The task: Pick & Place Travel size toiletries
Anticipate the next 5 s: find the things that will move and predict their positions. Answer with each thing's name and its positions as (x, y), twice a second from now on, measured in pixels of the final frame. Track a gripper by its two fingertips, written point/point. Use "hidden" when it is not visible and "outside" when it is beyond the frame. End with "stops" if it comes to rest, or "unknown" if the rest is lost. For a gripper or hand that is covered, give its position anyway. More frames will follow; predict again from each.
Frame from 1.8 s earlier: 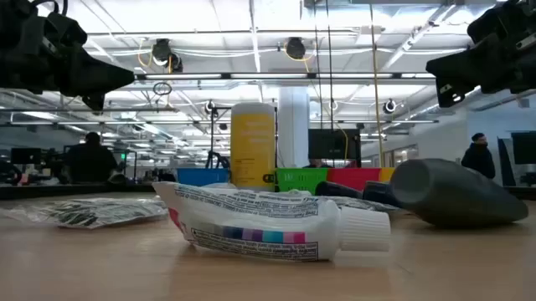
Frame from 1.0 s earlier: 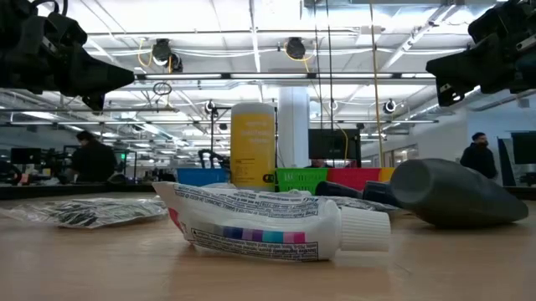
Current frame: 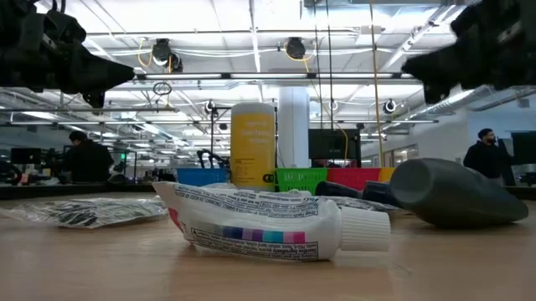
small black bottle: (343, 193) (343, 193) (343, 193) (354, 171) (365, 150) (378, 138) hidden hidden hidden hidden hidden
robot's left gripper: (136, 74)/(135, 73) (136, 71)/(135, 70) (135, 75)/(134, 73) (135, 76)/(134, 74) (136, 76)/(134, 74) (136, 76)/(134, 74) (136, 76)/(134, 74) (135, 76)/(134, 74) (130, 63)/(128, 61) (144, 53)/(142, 51) (220, 78)/(219, 77)
robot's right gripper: (411, 77)/(405, 82) (363, 128)/(355, 134) (344, 194)/(334, 191) (341, 201)/(338, 198) (334, 136)/(337, 137) (375, 142)/(380, 142) (384, 176)/(388, 176) (381, 177)/(391, 177) (346, 117)/(355, 120) (348, 105)/(345, 112) (352, 135)/(347, 139)

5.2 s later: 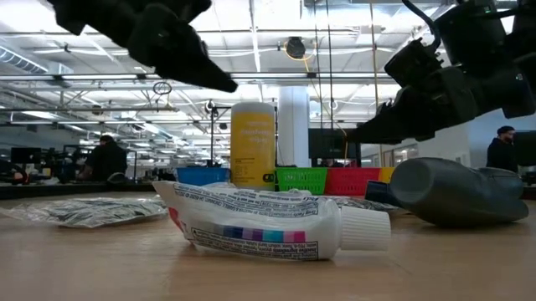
clear plastic toiletry packet: (199, 196) (199, 196) (199, 196) (199, 196) (199, 196) (199, 196) (199, 196) (195, 192) (182, 173) (190, 167) (198, 162)
robot's left gripper: (239, 91)/(238, 91) (212, 119)/(206, 117) (204, 162)/(200, 159) (196, 177)/(191, 176) (189, 200)/(189, 200) (203, 157)/(203, 157) (212, 175)/(209, 171) (211, 205)/(208, 202) (208, 148)/(208, 148) (185, 117)/(185, 117) (196, 150)/(197, 150)

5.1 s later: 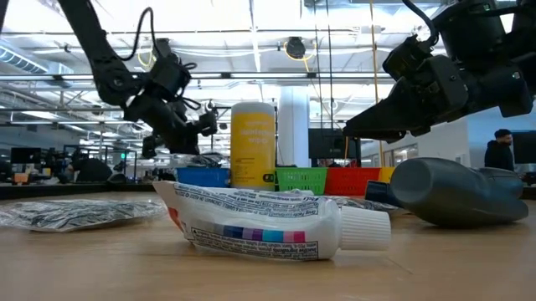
slim plastic-wrapped toiletry: (332, 203) (332, 203) (332, 203) (332, 203) (332, 203) (321, 162) (310, 120) (308, 142) (308, 171) hidden hidden
robot's left gripper: (200, 152)/(200, 152) (199, 157)/(208, 155) (222, 114)/(230, 109) (233, 120)/(235, 115) (220, 189)/(226, 190) (222, 193)/(229, 195) (224, 191)/(231, 192) stops
robot's right gripper: (347, 126)/(343, 132) (347, 126)/(343, 133) (350, 133)/(346, 139) (348, 126)/(342, 133) (297, 195)/(287, 193) (293, 201)/(289, 200) (299, 106)/(302, 109) (313, 153)/(317, 155) (304, 173)/(309, 174) (300, 165)/(312, 167) (288, 120)/(297, 124)

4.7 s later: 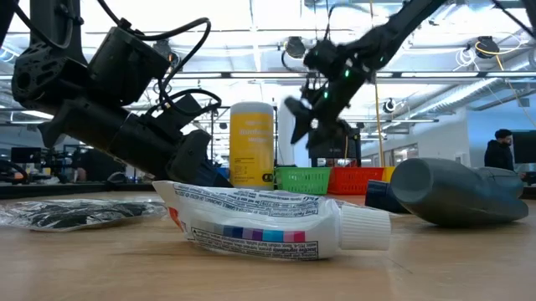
robot's left gripper: (226, 190)/(233, 190) (226, 189)/(232, 190) (255, 161)/(263, 159) (289, 158)/(295, 162) (234, 188)/(248, 195) (236, 156)/(252, 158) (181, 92)/(198, 95) (217, 154)/(231, 145) (262, 169)/(271, 164) (273, 162)/(279, 158) (271, 164)/(278, 161)
robot's right gripper: (295, 142)/(308, 146) (295, 117)/(299, 124) (349, 152)/(346, 155) (352, 157)/(348, 157) (371, 171)/(365, 170) (395, 142)/(387, 146) (401, 119)/(401, 124) (398, 114)/(401, 120) (406, 125)/(403, 129) (450, 150)/(439, 157) (465, 158)/(442, 171)

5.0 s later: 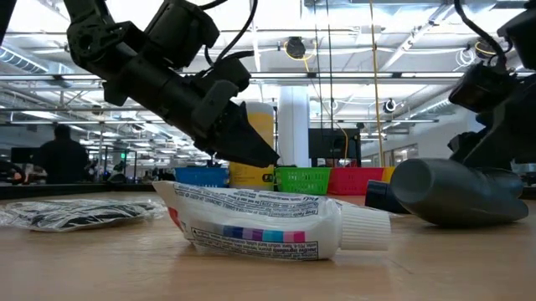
small grey bottle: (484, 186) (494, 173) (404, 143) (364, 139) (357, 153) (356, 160) hidden hidden hidden hidden hidden
robot's left gripper: (271, 164)/(278, 161) (255, 167)/(260, 164) (234, 172)/(240, 175) (227, 155)/(239, 161) (227, 153)/(237, 160) (226, 153)/(237, 159) (226, 153)/(237, 158) (183, 107)/(196, 105) (213, 147)/(200, 155) (245, 192)/(236, 212) (237, 206)/(236, 209)
robot's right gripper: (465, 158)/(442, 171) (470, 178)/(443, 183) (436, 170)/(421, 171) (351, 123)/(364, 122) (346, 163)/(361, 160) (338, 175)/(354, 172) (328, 142)/(345, 141) (346, 149)/(350, 151) (367, 173)/(366, 171) (360, 172)/(361, 171) (360, 172)/(361, 171)

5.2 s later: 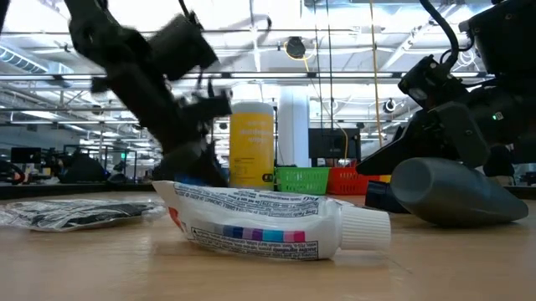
round dark item in clear wrapper: hidden hidden (201, 137) (200, 143) (198, 154) (196, 164) (198, 172) hidden hidden hidden hidden
robot's left gripper: (230, 186)/(230, 186) (207, 84)/(207, 84) (196, 105)/(196, 105) (202, 114)/(202, 114) (199, 135)/(199, 135) (203, 142)/(203, 142) (207, 134)/(209, 143) (183, 152)/(183, 153) (196, 178)/(196, 178) (208, 146)/(208, 146) (223, 98)/(223, 98)

